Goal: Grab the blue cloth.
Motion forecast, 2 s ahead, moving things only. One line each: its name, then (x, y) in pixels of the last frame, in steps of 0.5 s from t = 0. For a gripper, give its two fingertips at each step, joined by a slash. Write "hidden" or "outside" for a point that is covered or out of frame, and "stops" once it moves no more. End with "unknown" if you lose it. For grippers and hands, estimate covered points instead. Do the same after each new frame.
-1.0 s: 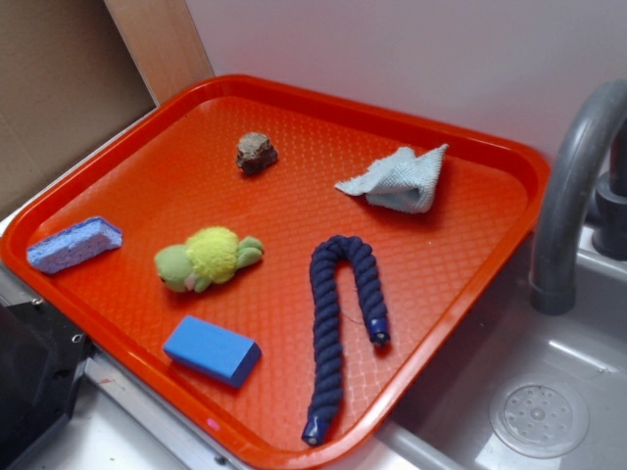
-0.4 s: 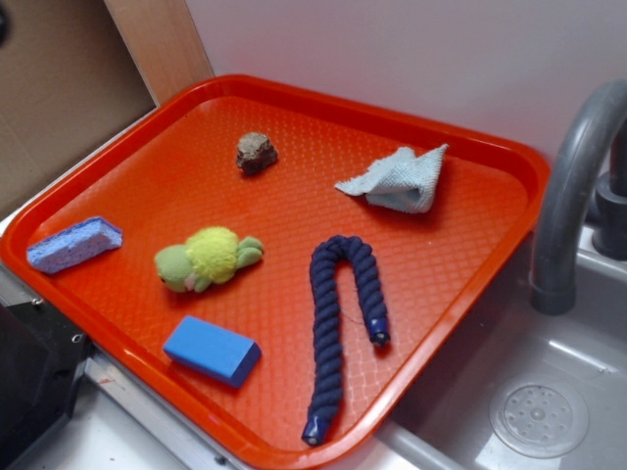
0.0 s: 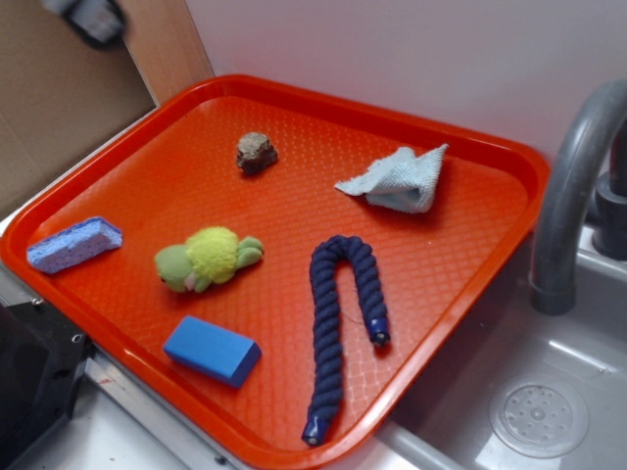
light blue cloth: (400, 180) (400, 180) (400, 180) (394, 175) (355, 149)
robot's right gripper: outside/(124, 22) (305, 71)/(320, 134) (382, 142)/(388, 199) (396, 173)/(400, 202) (375, 172)/(382, 186)

